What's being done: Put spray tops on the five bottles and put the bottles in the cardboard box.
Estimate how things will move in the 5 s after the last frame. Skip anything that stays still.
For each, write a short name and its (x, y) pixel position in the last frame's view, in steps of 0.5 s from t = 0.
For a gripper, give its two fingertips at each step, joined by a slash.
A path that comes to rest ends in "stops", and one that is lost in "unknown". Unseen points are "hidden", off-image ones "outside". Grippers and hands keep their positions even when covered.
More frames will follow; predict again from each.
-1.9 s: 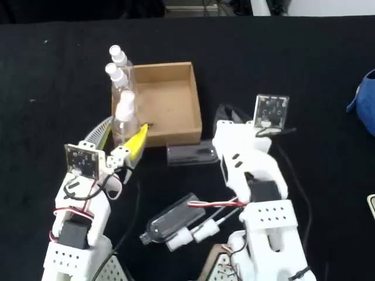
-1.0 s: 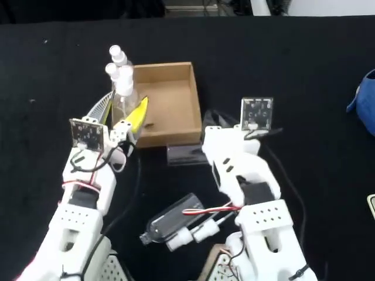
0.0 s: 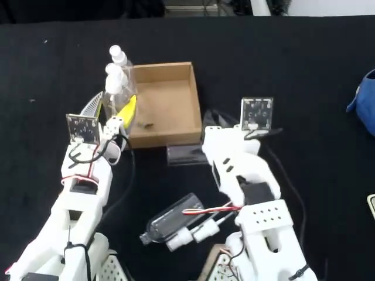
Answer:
clear bottle with white spray top: (119, 100) (118, 97) (117, 94) (116, 93) (118, 101) (119, 103) (119, 103) (119, 105) (121, 109) stops
left gripper: (104, 91)/(135, 95) (104, 90)/(135, 93) (104, 88)/(135, 91) (103, 87)/(135, 89) (106, 94)/(137, 96) (107, 96)/(138, 98) (107, 97)/(138, 98) (108, 99)/(138, 100) (109, 104)/(138, 105) stops

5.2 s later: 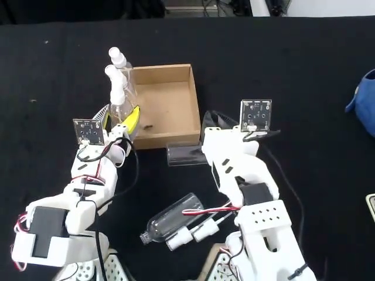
clear bottle with white spray top: (121, 109) (121, 109) (123, 109) (125, 110) (128, 111) stops
left gripper: (110, 104)/(138, 105) (110, 104)/(139, 106) (110, 104)/(143, 107) (111, 105)/(147, 107) (112, 105)/(151, 108) (112, 106)/(150, 110) (110, 108)/(148, 112) (108, 108)/(146, 111) (108, 106)/(146, 110) (105, 114)/(144, 119) (101, 144)/(142, 148)

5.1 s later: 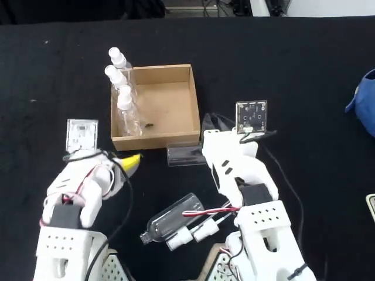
clear uncapped bottle: (173, 219) (173, 219) (173, 219) (176, 215) (176, 215) (176, 215) (172, 209) (187, 202) (199, 196) stops
white spray top with tube: (189, 233) (189, 233) (189, 233) (189, 233) (189, 233) (189, 233) (185, 239) stops
left gripper: (101, 152)/(141, 155) (125, 179)/(155, 188) (149, 206)/(169, 221) (164, 202)/(184, 220) (166, 205)/(187, 226) (168, 206)/(190, 230) (158, 211)/(173, 231) (174, 203)/(186, 223) (186, 196)/(196, 217) (170, 189)/(182, 209) (118, 166)/(138, 180)
right gripper: (206, 114)/(212, 113) (224, 110)/(230, 109) (242, 106)/(248, 105) (258, 104)/(264, 104) (258, 104)/(264, 103) (258, 104)/(264, 103) (258, 104)/(264, 103) (295, 116)/(301, 115) (322, 130)/(329, 129) (298, 153)/(308, 148) (234, 184)/(243, 167)

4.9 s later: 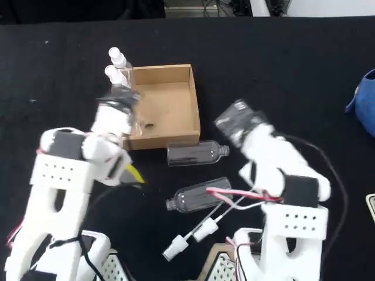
clear uncapped bottle: (200, 195) (200, 195) (200, 197) (199, 198) (195, 177) (246, 160) (295, 159) (312, 163) (315, 165) (318, 167) (311, 167)
white spray top with tube: (185, 239) (185, 239) (185, 239) (185, 239) (185, 239) (185, 239) (185, 239) (185, 239) (185, 239) (185, 239) (179, 231)
left gripper: (124, 170)/(145, 183) (91, 152)/(108, 166) (82, 153)/(98, 167) (82, 153)/(98, 167) (82, 153)/(98, 167) (87, 155)/(103, 169) (109, 165)/(126, 180) (135, 186)/(152, 202) (157, 209)/(174, 226) (179, 232)/(196, 249) (174, 232)/(187, 244)
right gripper: (244, 179)/(255, 164) (197, 206)/(195, 180) (198, 214)/(194, 185) (197, 210)/(193, 187) (195, 189)/(192, 166) (239, 169)/(251, 152) (284, 163)/(305, 156) (301, 165)/(323, 164) (304, 166)/(326, 166) (306, 167)/(329, 169) (300, 167)/(322, 168)

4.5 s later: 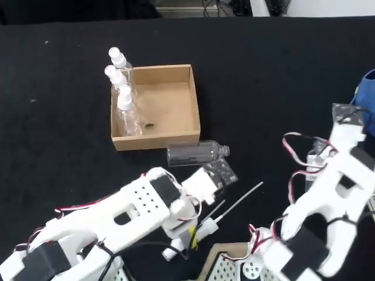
clear uncapped bottle: (318, 167) (311, 167) (307, 167) (307, 166) (308, 166) (308, 166) (308, 166) (307, 166) (305, 165) (304, 164) (302, 163)
white spray top with tube: (185, 239) (179, 231) (174, 224) (170, 217) (167, 210) (159, 206) stops
left gripper: (179, 232)/(196, 249) (174, 232)/(187, 244) (169, 230)/(179, 239) (165, 226)/(173, 236) (161, 221)/(168, 233) (153, 215)/(161, 227) (154, 211)/(165, 222) (156, 211)/(169, 221) (156, 210)/(168, 221) (155, 210)/(168, 221) (158, 207)/(168, 215)
right gripper: (306, 167)/(329, 169) (300, 167)/(322, 168) (296, 167)/(319, 167) (296, 167)/(319, 167) (296, 166)/(319, 166) (296, 166)/(319, 166) (296, 166)/(319, 166) (296, 166)/(318, 166) (294, 166)/(317, 165) (292, 165)/(315, 164) (291, 164)/(313, 163)

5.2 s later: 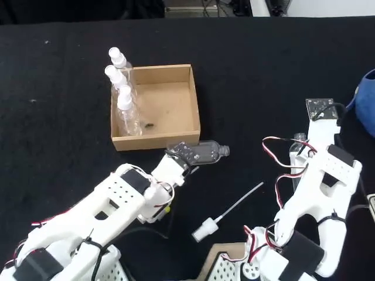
clear uncapped bottle: (301, 163) (301, 164) (301, 164) (298, 163) (291, 161) (284, 159) (244, 163) (154, 176) (82, 185) (76, 183) (71, 181)
left gripper: (159, 206)/(168, 213) (149, 208)/(158, 216) (156, 208)/(168, 218) (150, 204)/(163, 216) (125, 196)/(137, 206) (101, 187)/(111, 197) (72, 184)/(81, 194) (37, 190)/(46, 202) (12, 191)/(21, 204) (29, 175)/(37, 188) (47, 158)/(54, 171)
right gripper: (290, 164)/(312, 163) (289, 165)/(312, 164) (289, 165)/(312, 164) (287, 165)/(309, 163) (280, 163)/(302, 160) (273, 162)/(295, 158) (233, 167)/(255, 160) (144, 181)/(164, 170) (76, 194)/(95, 179) (88, 200)/(107, 181) (101, 206)/(120, 183)

